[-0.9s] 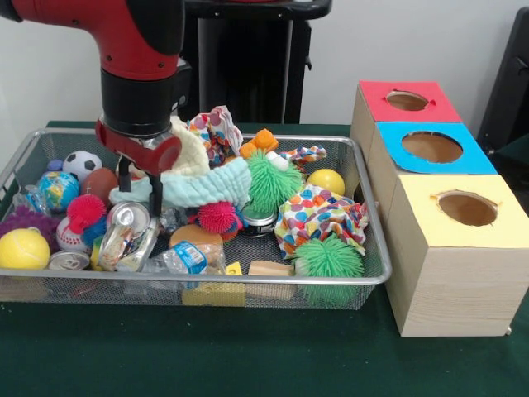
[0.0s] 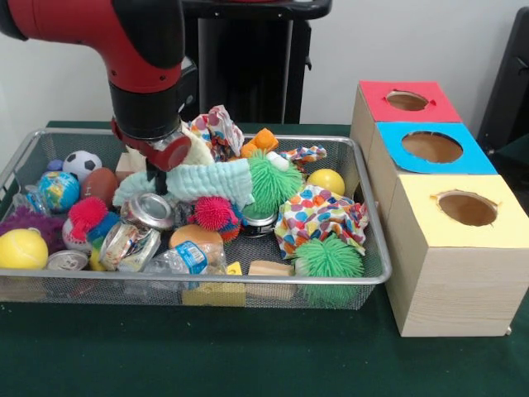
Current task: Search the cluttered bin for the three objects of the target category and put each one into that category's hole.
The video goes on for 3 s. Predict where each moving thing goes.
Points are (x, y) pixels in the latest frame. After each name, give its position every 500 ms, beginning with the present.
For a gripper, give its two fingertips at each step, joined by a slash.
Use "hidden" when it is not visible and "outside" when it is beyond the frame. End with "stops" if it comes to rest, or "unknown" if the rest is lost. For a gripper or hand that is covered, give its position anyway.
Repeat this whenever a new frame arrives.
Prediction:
light blue cloth: (192, 184) (223, 180) (255, 177) (292, 168) (342, 144) (387, 111) (461, 66)
cream cloth: (172, 152) (167, 161) (206, 141) (249, 123) (260, 126) stops
pink, blue and orange spiky toy: (216, 217) (244, 233) (255, 246) stops
orange toy: (259, 145) (260, 145) (249, 158) (236, 172) (230, 171) stops
gripper: (153, 187)/(153, 187) (200, 168)/(200, 168) (259, 156)/(259, 156) (314, 129)/(314, 129) (369, 96)/(369, 96) (417, 66)/(417, 66) outside

